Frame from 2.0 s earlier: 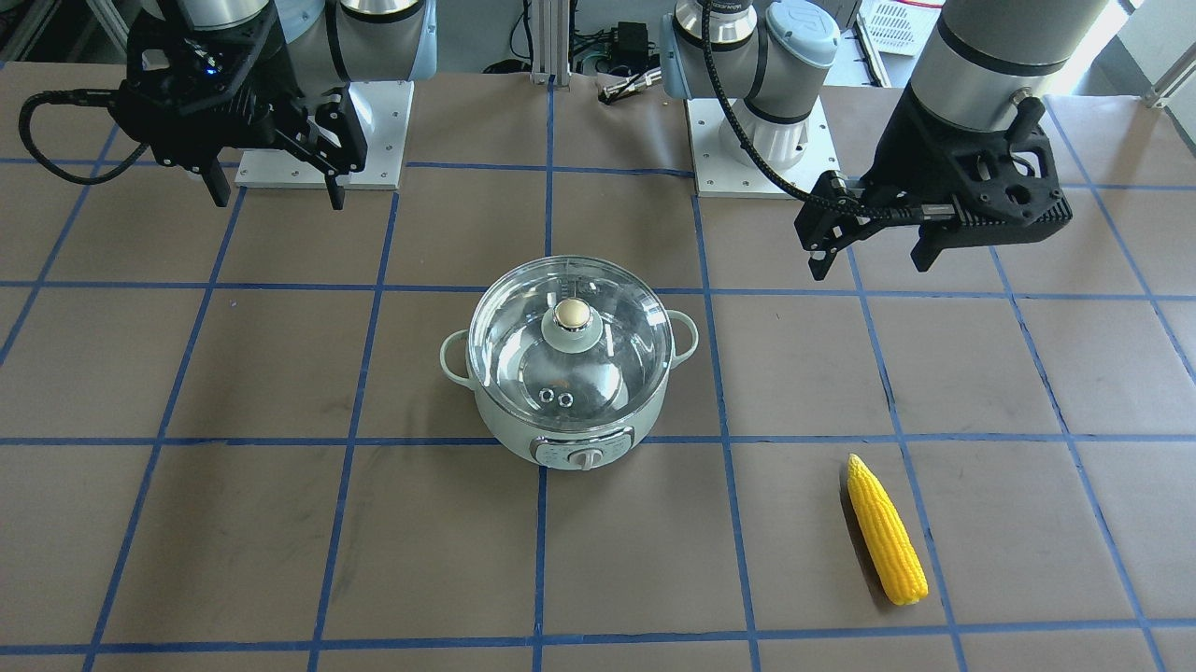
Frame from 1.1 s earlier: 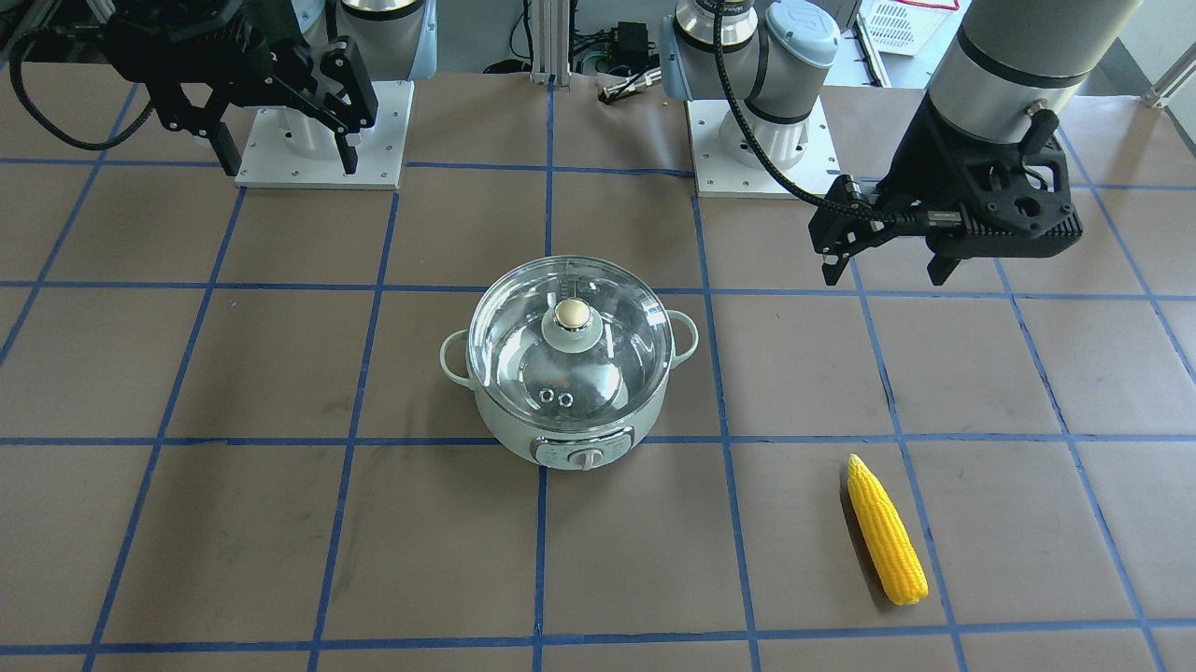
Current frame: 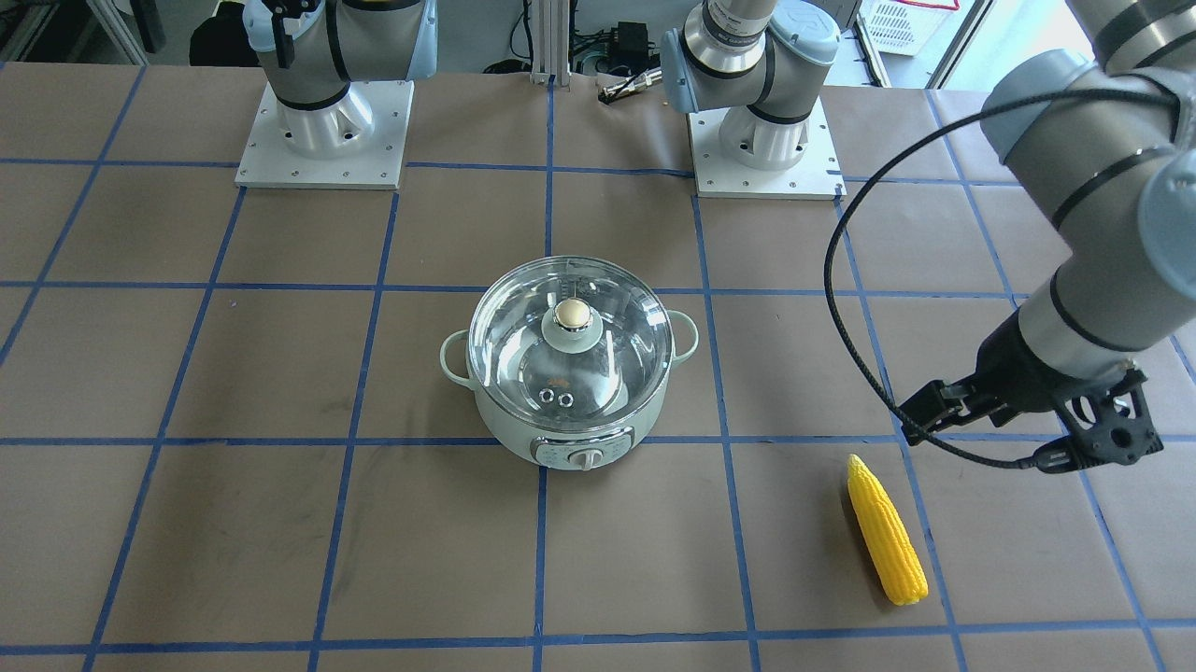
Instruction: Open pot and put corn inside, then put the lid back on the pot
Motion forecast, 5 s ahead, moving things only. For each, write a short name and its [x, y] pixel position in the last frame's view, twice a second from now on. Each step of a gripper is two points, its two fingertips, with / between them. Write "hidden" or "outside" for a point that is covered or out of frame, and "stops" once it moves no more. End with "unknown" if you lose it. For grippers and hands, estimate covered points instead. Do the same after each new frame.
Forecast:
glass pot lid with knob: [570, 338] [570, 338] [570, 338] [570, 338] [570, 338] [570, 338] [570, 338] [541, 340] [467, 345] [373, 348] [222, 343]
yellow corn cob: [886, 530] [886, 530] [886, 530] [890, 530] [908, 528] [947, 497] [966, 479] [950, 466] [899, 449] [816, 422] [636, 366]
robot's left gripper: [962, 452]/[892, 475] [928, 493]/[868, 521] [906, 512]/[849, 539] [894, 522]/[852, 541] [910, 524]/[881, 538] [946, 494]/[923, 504] [962, 470]/[938, 481] [964, 463]/[939, 474] [945, 459]/[918, 470] [814, 421]/[785, 428] [636, 355]/[606, 359]
robot's right gripper: [309, 62]/[189, 51] [413, 126]/[302, 129] [477, 290]/[378, 291] [571, 333]/[485, 327] [608, 331]/[529, 323] [607, 332]/[532, 324] [594, 337]/[543, 331] [591, 335]/[551, 330] [555, 328]/[511, 324] [387, 330]/[336, 329] [223, 321]/[167, 323]

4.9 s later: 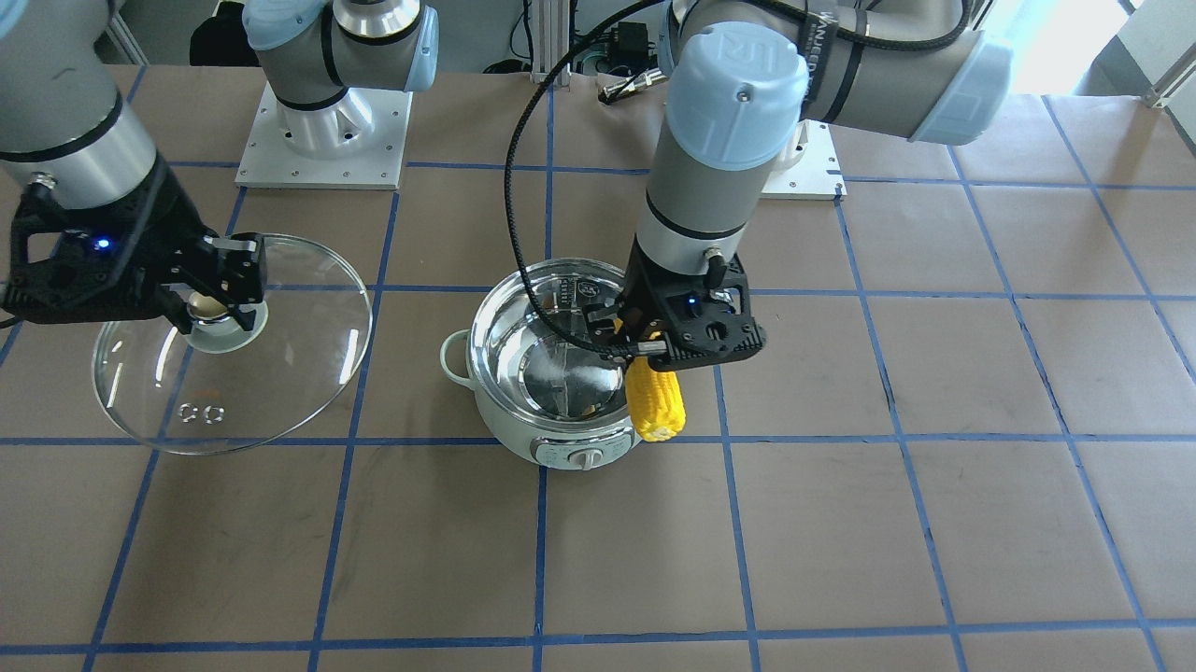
glass pot lid with knob: [234, 343] [193, 343] [186, 340] [182, 336] [185, 329] [188, 322] [256, 327] [366, 340] [476, 353] [537, 354] [576, 349]
yellow corn cob: [647, 370] [605, 357] [591, 360] [579, 363] [573, 365] stops
robot's left gripper: [662, 367]/[632, 373] [600, 331]/[573, 334] [593, 324]/[566, 328] [612, 321]/[551, 328] [638, 328]/[564, 333] [794, 352]/[706, 352] [941, 308]/[837, 309] [936, 305]/[833, 306] [909, 311]/[813, 313] stops
robot's right gripper: [249, 323]/[194, 324] [188, 320]/[133, 324] [190, 320]/[135, 324] [186, 315]/[131, 319] [193, 300]/[139, 304] [194, 298]/[140, 303] [202, 299]/[148, 303] [349, 315]/[298, 314] [530, 345]/[484, 344] [595, 349]/[553, 347] [597, 342]/[556, 340]

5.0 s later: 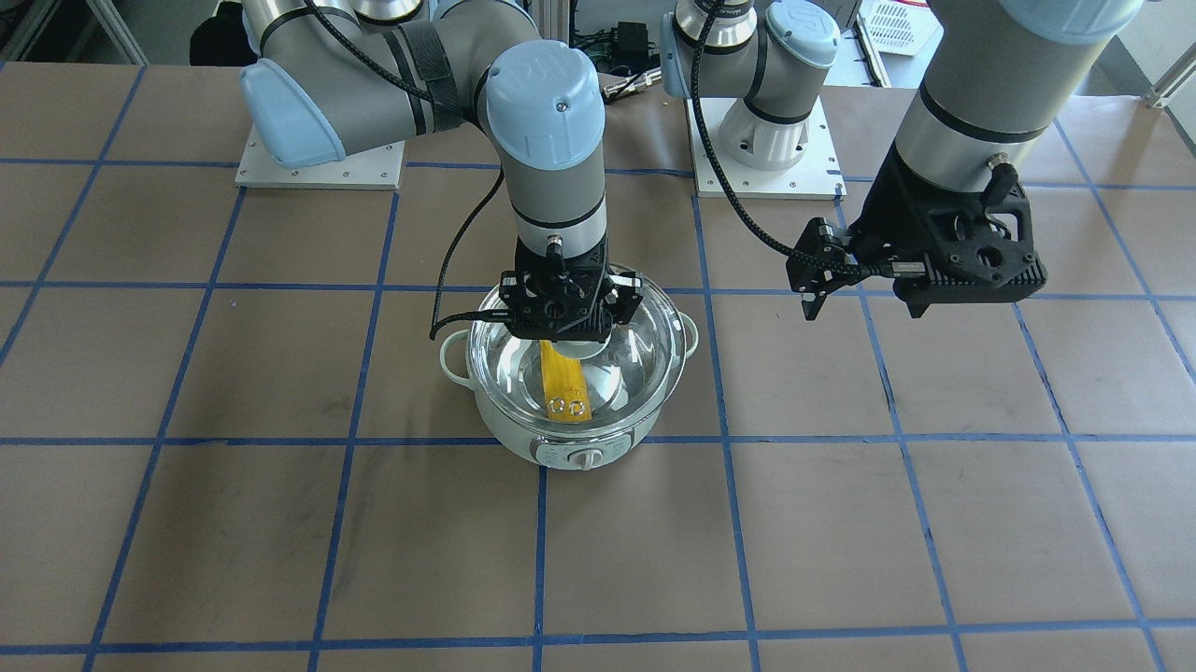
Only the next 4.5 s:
robot's right gripper: [597, 342]/[556, 340] [593, 334]/[553, 332] [591, 334]/[551, 331] [588, 335]/[548, 332] [597, 333]/[535, 328] [558, 324]/[474, 323] [400, 284]/[299, 294] [332, 243]/[222, 253] [324, 247]/[212, 257] [322, 254]/[212, 264]

